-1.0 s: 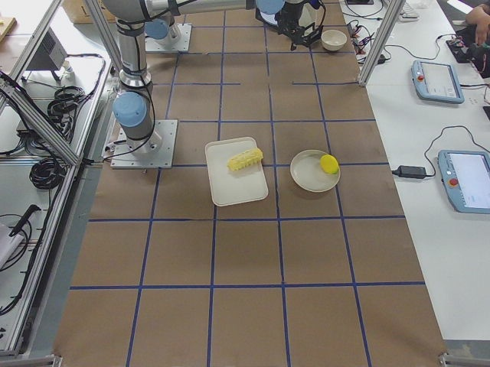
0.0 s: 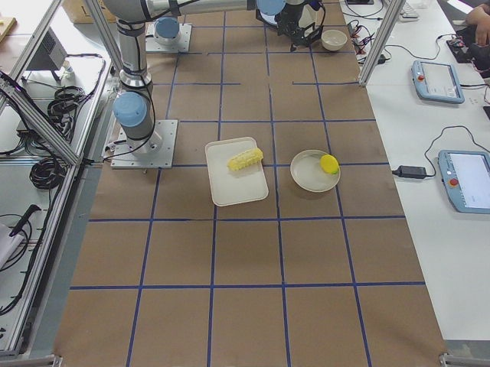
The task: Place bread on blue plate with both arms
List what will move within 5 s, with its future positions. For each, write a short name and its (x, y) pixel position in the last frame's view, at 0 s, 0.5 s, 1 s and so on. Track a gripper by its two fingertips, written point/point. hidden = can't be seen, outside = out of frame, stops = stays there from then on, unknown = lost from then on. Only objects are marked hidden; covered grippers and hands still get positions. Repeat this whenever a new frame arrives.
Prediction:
yellow ridged bread: (245, 159) (245, 159) (245, 159) (245, 159) (245, 159) (245, 159) (244, 159) (244, 159) (244, 139) (250, 91) (251, 81)
blue plate: (273, 11) (273, 11) (273, 11) (273, 11) (273, 11) (273, 10) (271, 6) (270, 1) hidden hidden hidden
black robot gripper: (292, 51)/(295, 49) (291, 53)/(294, 50) (291, 55)/(294, 52) (285, 84)/(289, 81) (278, 123)/(281, 119) (271, 154)/(274, 149) (266, 157)/(266, 151) (260, 160)/(258, 153) (258, 140)/(256, 134) (261, 92)/(265, 87) (261, 83)/(264, 77)

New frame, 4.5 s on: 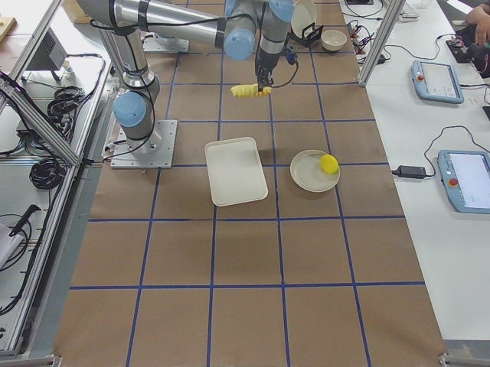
yellow ridged bread: (250, 90) (251, 81) (252, 72) (254, 66) (265, 73) (271, 77) (275, 81) stops
black robot gripper: (261, 92)/(265, 86) (261, 83)/(264, 77) (262, 73)/(264, 68) (263, 67)/(265, 62) (274, 74)/(274, 68) (280, 77)/(278, 72) (284, 80)/(281, 74) (287, 71)/(284, 65) (279, 70)/(278, 64) (271, 69)/(271, 64) (266, 69)/(267, 63)

